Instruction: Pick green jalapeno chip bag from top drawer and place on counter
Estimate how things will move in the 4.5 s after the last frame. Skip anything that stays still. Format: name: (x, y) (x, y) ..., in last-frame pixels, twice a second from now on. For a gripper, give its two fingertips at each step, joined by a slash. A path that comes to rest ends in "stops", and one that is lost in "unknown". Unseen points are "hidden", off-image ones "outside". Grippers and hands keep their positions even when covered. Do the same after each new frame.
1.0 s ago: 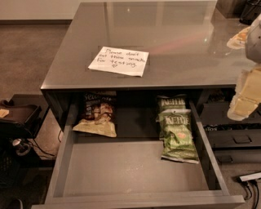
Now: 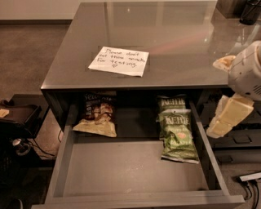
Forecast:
robot gripper: (214, 64)/(211, 134) (195, 81)/(191, 146) (176, 99)/(173, 157) (170, 112)/(169, 164) (171, 112)/(172, 164) (173, 112)/(177, 163) (175, 113)/(180, 162) (177, 115)/(181, 158) (176, 120)/(179, 153) (174, 122)/(175, 147)

